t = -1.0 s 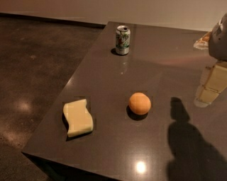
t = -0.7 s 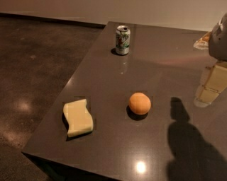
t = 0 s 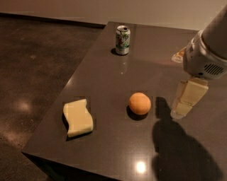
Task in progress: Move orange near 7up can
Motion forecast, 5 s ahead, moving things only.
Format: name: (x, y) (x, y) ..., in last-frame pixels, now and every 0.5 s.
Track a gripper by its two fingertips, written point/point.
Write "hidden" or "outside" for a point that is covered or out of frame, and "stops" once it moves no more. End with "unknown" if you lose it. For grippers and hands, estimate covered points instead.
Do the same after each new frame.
orange: (140, 104) (140, 104) (140, 104) (140, 104) (140, 104) (140, 101) (140, 94) (140, 87) (138, 75) (135, 66) (136, 60)
robot gripper: (176, 116)/(175, 59) (156, 121)/(156, 66) (142, 123)/(143, 71) (140, 124)/(140, 73) (139, 123)/(139, 77) (138, 119)/(138, 80) (137, 109)/(139, 77) (135, 98)/(139, 75) (131, 84)/(136, 66) (128, 73)/(134, 57) (128, 66)/(133, 52)

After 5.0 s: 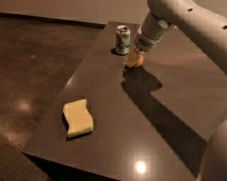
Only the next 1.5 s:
orange: (136, 60) (134, 59) (132, 57) (131, 56)
robot gripper: (128, 66)/(133, 52) (126, 64)/(132, 50) (125, 62)/(130, 49) (124, 61)/(129, 48)

